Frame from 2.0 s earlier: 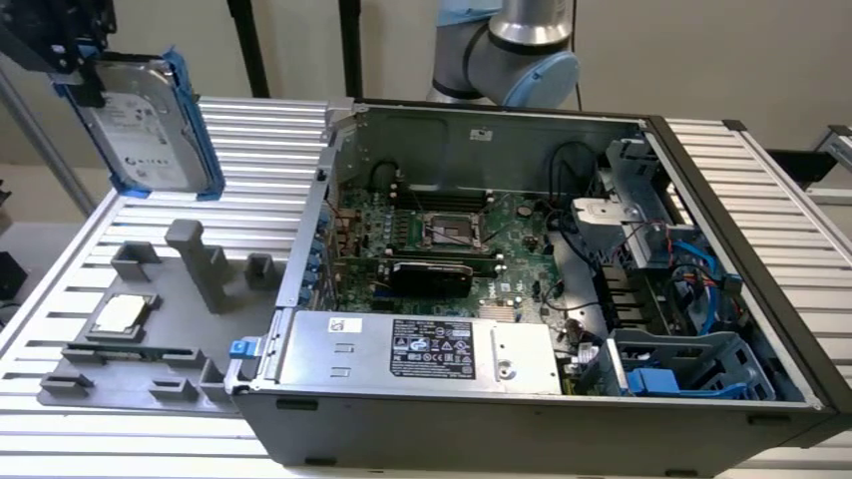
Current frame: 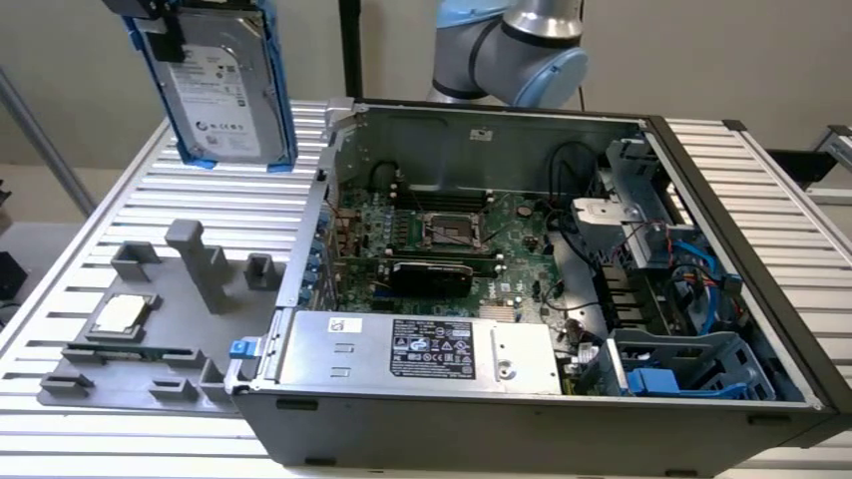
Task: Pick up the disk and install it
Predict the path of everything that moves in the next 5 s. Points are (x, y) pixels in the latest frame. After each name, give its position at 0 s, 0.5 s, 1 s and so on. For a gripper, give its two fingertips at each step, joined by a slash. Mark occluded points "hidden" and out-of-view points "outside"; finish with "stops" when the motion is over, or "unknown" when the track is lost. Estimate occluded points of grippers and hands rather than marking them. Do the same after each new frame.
hard disk in blue caddy: (218, 85) (240, 81) (264, 77) (288, 77) (317, 78) (347, 80) (377, 83) (405, 87) (435, 93) (466, 99) (496, 106)
gripper: (180, 53)/(180, 53) (203, 48)/(203, 48) (228, 43)/(228, 43) (254, 43)/(254, 43) (281, 44)/(281, 44) (309, 46)/(309, 46) (337, 48)/(337, 48) (366, 52)/(366, 52) (396, 57)/(396, 57) (426, 63)/(426, 63) (457, 69)/(457, 69)

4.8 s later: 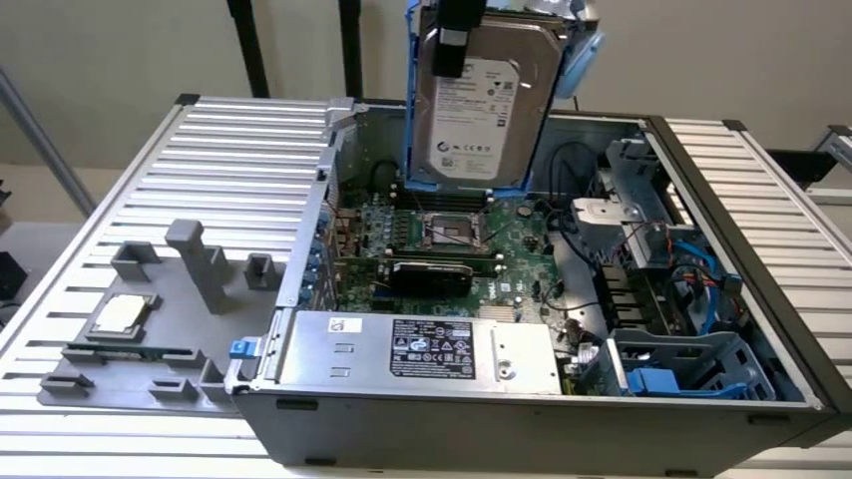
hard disk in blue caddy: (485, 102) (512, 111) (540, 120) (567, 128) (595, 137) (618, 150) (641, 162) (667, 177) (693, 193) (717, 208) (741, 225)
gripper: (445, 67)/(445, 67) (475, 73)/(475, 73) (505, 80)/(505, 80) (534, 88)/(534, 88) (559, 98)/(559, 98) (578, 111)/(578, 111) (598, 126)/(598, 126) (623, 141)/(623, 141) (650, 159)/(650, 159) (684, 176)/(684, 176) (723, 192)/(723, 192)

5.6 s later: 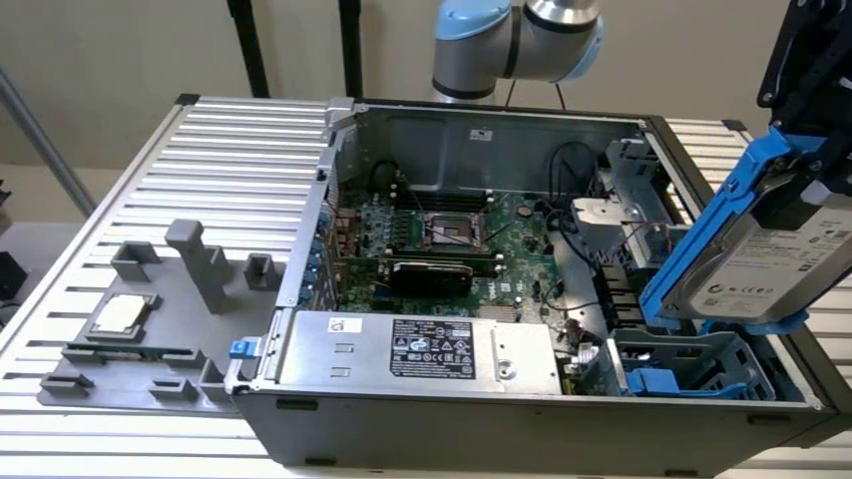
hard disk in blue caddy: (771, 245) (771, 245) (770, 245) (769, 246) (761, 255) (754, 263) (746, 273) (740, 280) (736, 284) (733, 288) (730, 292)
gripper: (763, 206)/(763, 206) (763, 207)/(763, 207) (763, 207)/(763, 207) (762, 208)/(762, 208) (754, 218)/(754, 218) (745, 228)/(745, 228) (737, 238)/(737, 238) (733, 245)/(733, 245) (732, 250)/(732, 250) (728, 255)/(728, 255) (724, 259)/(724, 259)

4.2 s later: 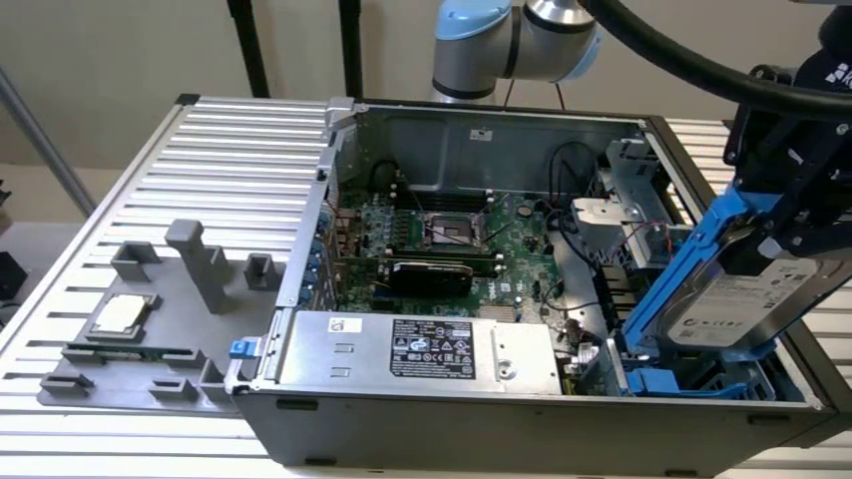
hard disk in blue caddy: (735, 286) (732, 290) (728, 294) (724, 298) (720, 303) (716, 307) (712, 312) (704, 320) (698, 329) (692, 334) (686, 341)
gripper: (730, 252)/(730, 252) (726, 256)/(726, 256) (723, 260)/(723, 260) (719, 265)/(719, 265) (716, 269)/(716, 269) (710, 275)/(710, 275) (704, 282)/(704, 282) (697, 288)/(697, 288) (689, 292)/(689, 292) (683, 296)/(683, 296) (679, 300)/(679, 300)

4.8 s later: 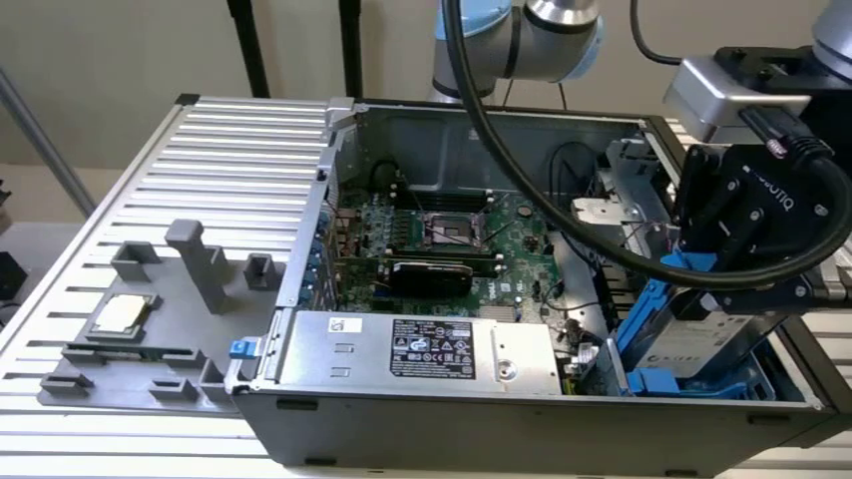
hard disk in blue caddy: (688, 338) (683, 345) (677, 351) (671, 358) (666, 366) (660, 374) stops
gripper: (680, 298)/(680, 298) (677, 302)/(677, 302) (675, 304)/(675, 304) (659, 252)/(712, 346) (661, 252)/(714, 346) (667, 252)/(722, 346) (683, 305)/(683, 305) stops

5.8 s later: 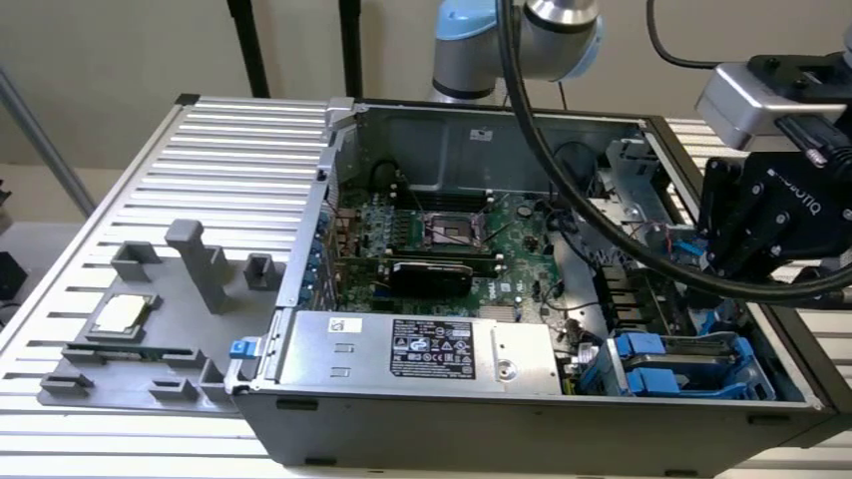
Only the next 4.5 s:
gripper: (699, 299)/(699, 299) (715, 292)/(715, 292) (732, 284)/(732, 284) (751, 277)/(751, 277) (758, 279)/(758, 279) (751, 285)/(751, 285) (744, 291)/(744, 291) (740, 295)/(740, 295) (732, 301)/(732, 301) (718, 305)/(718, 305)

